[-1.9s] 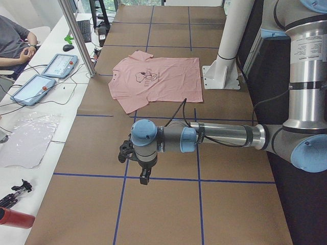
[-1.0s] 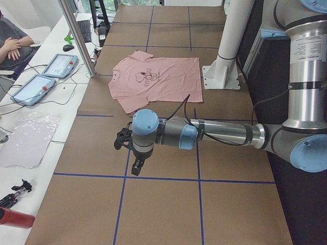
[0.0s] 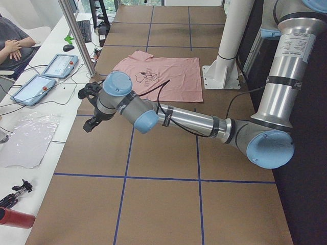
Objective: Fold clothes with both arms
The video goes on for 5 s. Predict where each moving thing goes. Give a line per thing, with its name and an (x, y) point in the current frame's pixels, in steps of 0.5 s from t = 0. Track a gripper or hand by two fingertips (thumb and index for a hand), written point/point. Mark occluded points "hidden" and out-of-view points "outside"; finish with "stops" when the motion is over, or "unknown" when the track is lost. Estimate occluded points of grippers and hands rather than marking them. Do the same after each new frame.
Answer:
robot's left gripper: (90, 129)/(105, 118) (99, 113)/(111, 101) (107, 101)/(116, 90) (109, 98)/(118, 87) (110, 98)/(118, 87) (111, 98)/(119, 87) stops
robot's right gripper: (145, 4)/(143, 0) (137, 11)/(136, 8) (129, 29)/(130, 25) (129, 45)/(131, 41) (134, 51)/(135, 47) (136, 52)/(136, 48) (136, 53)/(137, 49) (137, 53)/(138, 50) (137, 53)/(137, 51) stops

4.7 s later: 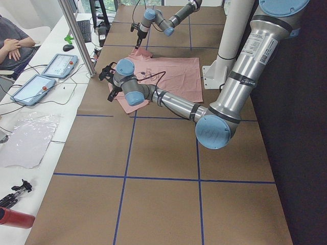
hand on the left: (16, 40)/(21, 43) (16, 40)/(21, 43) (15, 39)/(20, 43) (15, 39)/(20, 42) (16, 40)/(20, 43) (16, 40)/(20, 43) (16, 40)/(20, 43) (16, 40)/(20, 43) (16, 41)/(20, 44) (10, 50)/(14, 53) (5, 59)/(7, 61)
robot's left gripper: (112, 100)/(120, 89) (112, 100)/(120, 89) (112, 100)/(120, 90) (111, 101)/(119, 91) (116, 103)/(121, 92) (119, 110)/(121, 102) (120, 115)/(122, 108) (125, 115)/(127, 109) (127, 113)/(128, 110) (128, 104)/(128, 104) (130, 88)/(130, 88)
robot's right gripper: (136, 50)/(136, 50) (135, 54)/(135, 54) (133, 62)/(133, 61) (130, 64)/(132, 59) (128, 54)/(129, 48) (130, 38)/(130, 33) (132, 35)/(131, 30) stops

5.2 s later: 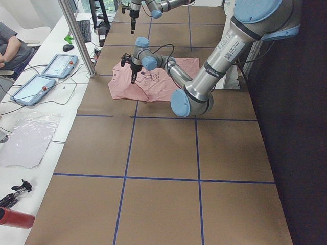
hand on the left: (3, 63)/(5, 65) (6, 64)/(7, 67) (9, 65)/(10, 69) stops
robot's left gripper: (132, 83)/(132, 83) (134, 80)/(134, 79) (140, 77)/(142, 69) (156, 75)/(160, 64) (179, 84)/(179, 73) (195, 97)/(194, 89) (199, 101)/(198, 94) (200, 102)/(199, 97) (201, 102)/(200, 98) stops
robot's right gripper: (132, 35)/(132, 30) (132, 35)/(132, 31) (137, 40)/(137, 36) (163, 49)/(164, 45) (185, 52)/(186, 48) (189, 53)/(189, 49) stops

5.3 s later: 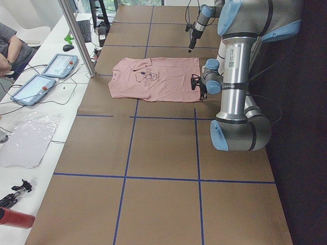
robot's right gripper: (189, 53)/(189, 49) (190, 55)/(191, 51) (191, 59)/(192, 56) (193, 60)/(193, 57) (194, 61)/(195, 58) (195, 60)/(195, 59) (194, 59)/(194, 59) (195, 60)/(195, 58) (196, 60)/(196, 58) stops

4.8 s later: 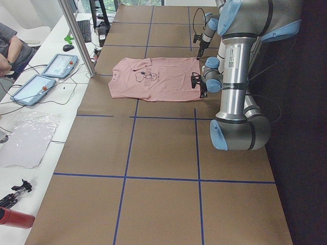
pink printed T-shirt: (156, 80) (157, 78) (160, 76) (165, 76) (159, 80) (156, 81) (154, 82) (151, 83) stops
robot's left gripper: (201, 98)/(201, 98) (201, 96)/(201, 96) (208, 78)/(208, 77) (202, 57)/(202, 56) (175, 66)/(175, 66) (153, 78)/(153, 78) (132, 97)/(132, 97) (127, 106)/(131, 100) (139, 101)/(143, 92) (163, 100)/(164, 93) (171, 101)/(172, 95)
robot's right gripper: (197, 61)/(197, 59) (197, 59)/(197, 59) (197, 45)/(197, 44) (195, 29)/(195, 29) (175, 35)/(175, 35) (153, 45)/(153, 45) (136, 57)/(136, 57) (130, 58)/(132, 54) (131, 55)/(133, 49) stops

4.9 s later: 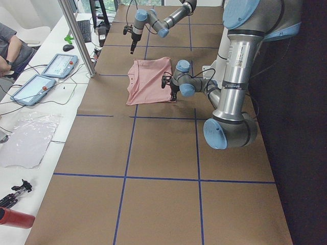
pink printed T-shirt: (151, 83) (151, 83) (151, 83) (149, 84) (140, 90) (135, 92) (132, 94) (129, 95) stops
robot's left gripper: (171, 101)/(171, 95) (172, 101)/(173, 97) (174, 100)/(174, 99) (166, 103)/(166, 103) (130, 112)/(130, 112) (99, 109)/(99, 108) (94, 111)/(99, 107) (96, 111)/(104, 103) stops
robot's right gripper: (132, 55)/(134, 49) (132, 55)/(134, 49) (132, 54)/(134, 48) (132, 54)/(134, 48) (132, 54)/(134, 48) (132, 54)/(135, 48) (134, 56)/(137, 51) (143, 68)/(147, 64) (151, 77)/(155, 72) (152, 80)/(156, 76) (153, 81)/(156, 77)

